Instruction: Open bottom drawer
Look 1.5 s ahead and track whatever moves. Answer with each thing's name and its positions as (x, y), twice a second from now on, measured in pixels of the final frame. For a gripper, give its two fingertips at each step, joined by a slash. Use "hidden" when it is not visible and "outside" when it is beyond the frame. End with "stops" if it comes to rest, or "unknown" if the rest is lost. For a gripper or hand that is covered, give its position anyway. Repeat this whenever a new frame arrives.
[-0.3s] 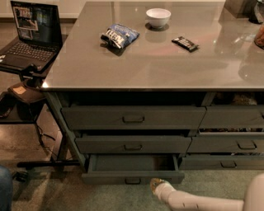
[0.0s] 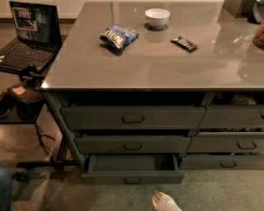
robot gripper: (156, 192)/(153, 197) (156, 192)/(153, 197) (159, 189)/(150, 202) (164, 185)/(146, 208)

